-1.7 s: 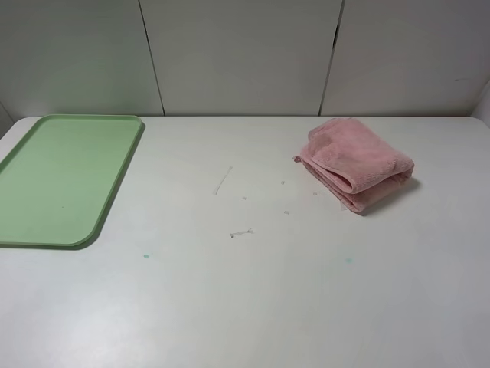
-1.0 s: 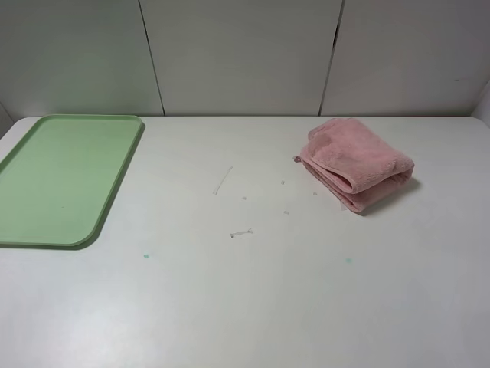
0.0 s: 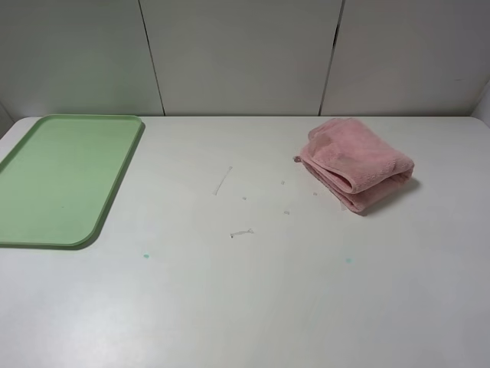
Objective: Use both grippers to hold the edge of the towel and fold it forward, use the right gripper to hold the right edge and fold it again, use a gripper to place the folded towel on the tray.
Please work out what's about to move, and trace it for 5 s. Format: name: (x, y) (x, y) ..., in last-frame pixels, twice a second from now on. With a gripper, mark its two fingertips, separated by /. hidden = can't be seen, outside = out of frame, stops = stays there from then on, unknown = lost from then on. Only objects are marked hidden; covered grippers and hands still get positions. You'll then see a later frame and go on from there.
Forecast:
left gripper: outside outside (0, 117)/(32, 117) (56, 112)/(113, 115) (159, 118)/(219, 132) (238, 133)/(294, 152) (265, 150)/(321, 160) (291, 168)/(348, 169) (296, 177)/(349, 176) (304, 174)/(355, 170) (326, 176)/(337, 177)

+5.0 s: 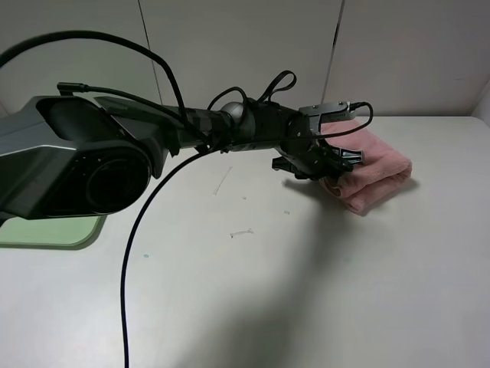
folded pink towel: (361, 165) (344, 171) (312, 172) (260, 160) (186, 146) (145, 137) (104, 128) (78, 131) (72, 148) (63, 163) (62, 163)
left gripper: (326, 176)/(337, 177) (307, 179)/(315, 180) (276, 167)/(282, 169) (234, 138)/(242, 140) (161, 123)/(169, 126) (120, 123)/(127, 125) (78, 123)/(85, 125) (50, 132)/(58, 133) (40, 153)/(48, 152) (2, 168)/(61, 160) (0, 155)/(41, 149)

